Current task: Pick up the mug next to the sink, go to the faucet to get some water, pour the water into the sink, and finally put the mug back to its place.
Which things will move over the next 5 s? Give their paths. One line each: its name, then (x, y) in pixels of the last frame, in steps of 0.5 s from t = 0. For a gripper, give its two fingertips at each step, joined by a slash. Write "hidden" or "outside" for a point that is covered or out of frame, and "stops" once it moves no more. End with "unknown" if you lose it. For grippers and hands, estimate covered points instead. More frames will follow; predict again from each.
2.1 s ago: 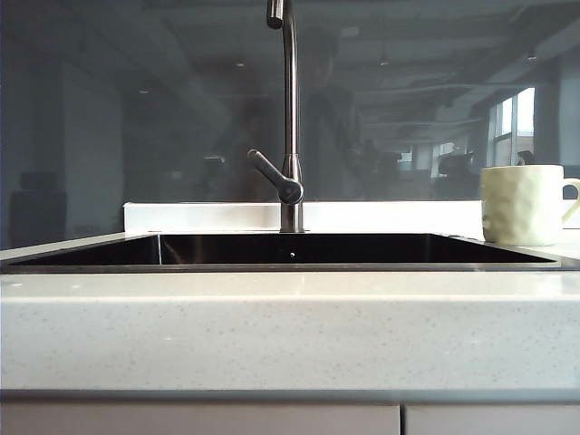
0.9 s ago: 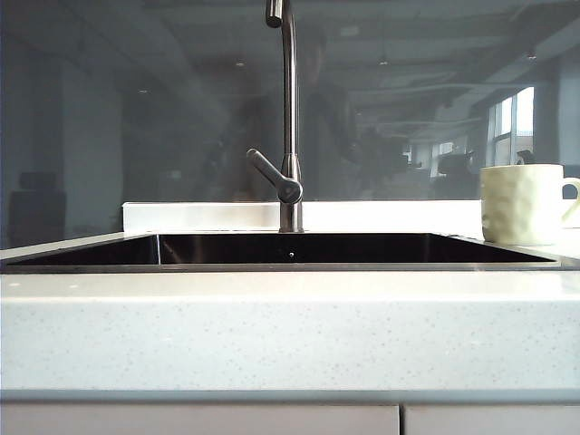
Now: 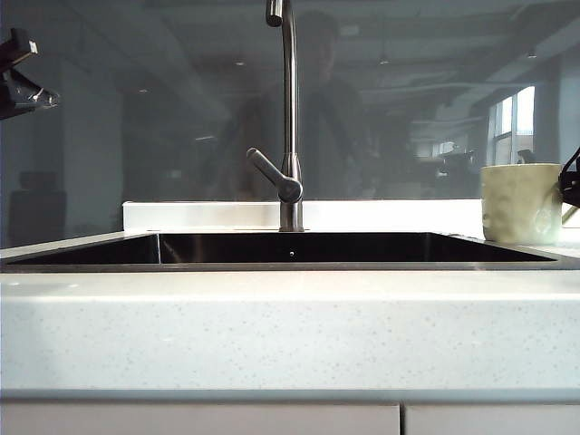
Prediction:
pale yellow mug: (526, 205) (525, 203) (460, 165) (376, 116) (291, 67) (282, 60) stops
robot's left gripper: (55, 98)/(59, 96) (55, 99)/(59, 97) (94, 128)/(97, 127) (207, 180)/(216, 176) (240, 158)/(250, 151) (254, 160)/(262, 154) (233, 166)/(237, 164) (240, 171)/(247, 159) (255, 154)/(265, 143) (269, 148)/(271, 146) (265, 152)/(266, 151)
robot's right gripper: (564, 200)/outside (571, 196)/(578, 197) (552, 161)/(556, 162) (366, 86)/(370, 88) (323, 70)/(327, 72) (322, 65)/(326, 66) stops

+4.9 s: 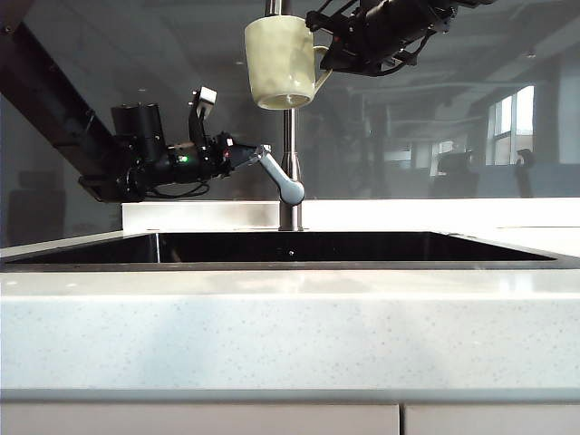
pale yellow mug: (283, 63) (284, 64) (284, 65) (284, 67) (283, 68) (283, 68) (284, 69) (285, 73) (301, 73) (343, 73) (375, 93)
robot's left gripper: (266, 151)/(268, 150) (256, 159)/(261, 153) (256, 159)/(261, 153) (256, 160)/(260, 154) (244, 161)/(250, 154) (248, 162)/(253, 155) (257, 159)/(264, 153) (250, 156)/(260, 152) (242, 130)/(246, 119) (223, 112)/(223, 111) (223, 108)/(222, 106)
robot's right gripper: (323, 65)/(327, 67) (324, 66)/(328, 67) (323, 67)/(327, 68) (323, 68)/(327, 70) (323, 68)/(327, 70) (323, 69)/(327, 70) (323, 69)/(327, 70) (324, 72)/(328, 73) (332, 73)/(336, 75) (375, 56)/(379, 55) (380, 53)/(382, 49)

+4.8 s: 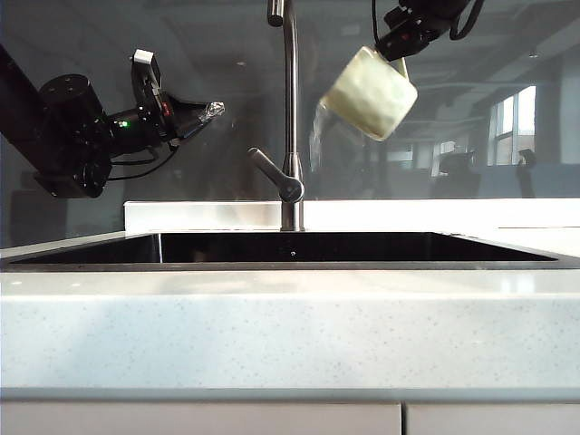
pale yellow mug: (370, 93) (384, 93) (393, 84) (389, 75) (403, 84) (507, 137) (545, 175) (538, 193) (531, 197) (531, 202) (531, 204)
robot's right gripper: (385, 55)/(388, 52) (370, 48)/(371, 44) (362, 41)/(361, 37) (352, 18)/(350, 13) (426, 44)/(430, 42) outside outside outside outside (577, 191)/outside outside

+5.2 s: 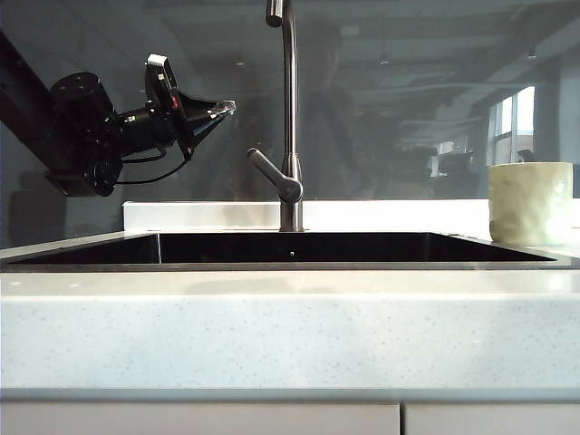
robot's left gripper: (234, 107)/(233, 105) (234, 109)/(234, 107) (233, 111)/(233, 109) (221, 22)/(222, 19) outside outside outside outside outside stops

